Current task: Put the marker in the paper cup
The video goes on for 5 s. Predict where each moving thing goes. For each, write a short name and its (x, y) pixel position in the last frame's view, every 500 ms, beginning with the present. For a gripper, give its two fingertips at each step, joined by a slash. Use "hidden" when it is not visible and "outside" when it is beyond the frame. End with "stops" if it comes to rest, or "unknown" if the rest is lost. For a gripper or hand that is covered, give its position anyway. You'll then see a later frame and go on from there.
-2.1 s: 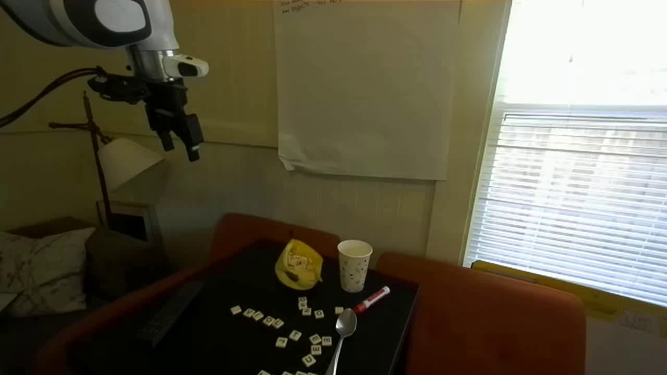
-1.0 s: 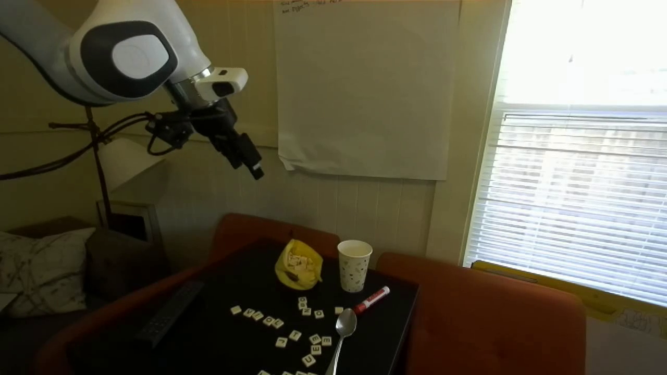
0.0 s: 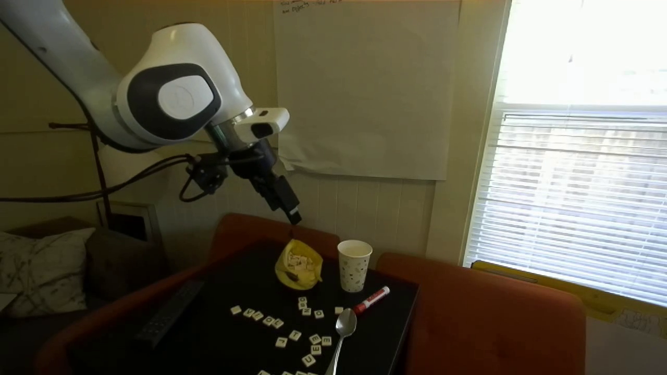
gripper: (297, 221)/(278, 209) (296, 226)/(278, 213) (318, 250)/(296, 234) (347, 264)/(319, 248) (361, 271)/(331, 259) (348, 291)/(323, 280) (360, 308)/(334, 294) (361, 309)/(336, 294) (361, 308)/(336, 293) (362, 311)/(336, 295) (369, 312)/(345, 297)

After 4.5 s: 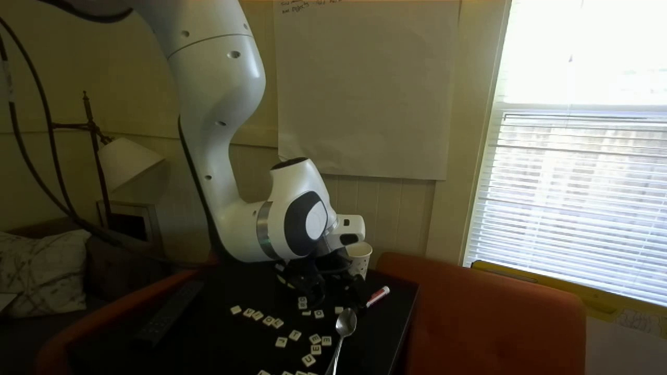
red and white marker: (372, 300) (372, 300) (372, 300) (376, 300) (388, 292) (392, 266) (371, 231) (354, 213) (348, 212) (352, 234) (354, 248)
gripper: (362, 311)/(336, 295) (369, 312)/(344, 296) (369, 313)/(352, 302) (363, 308)/(358, 304) (383, 304)/(378, 300) (383, 277)/(376, 274) (367, 238)/(359, 237) (355, 215)/(347, 216) (346, 207)/(338, 210) (359, 233)/(351, 235) (358, 249)/(350, 251)

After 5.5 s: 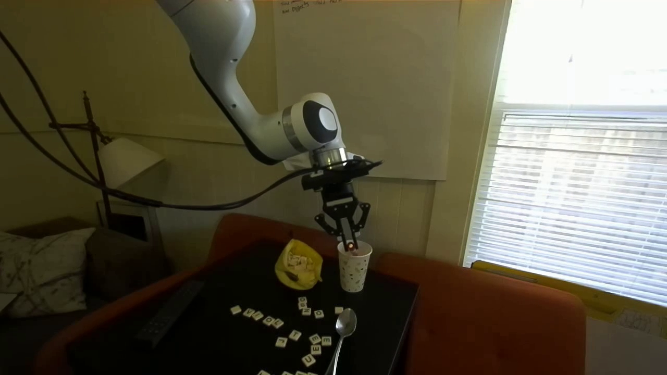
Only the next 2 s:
gripper: (357, 248)/(349, 250) (367, 238)/(344, 244) (375, 233)/(339, 240) (371, 244)/(334, 239) (363, 238)/(328, 224)

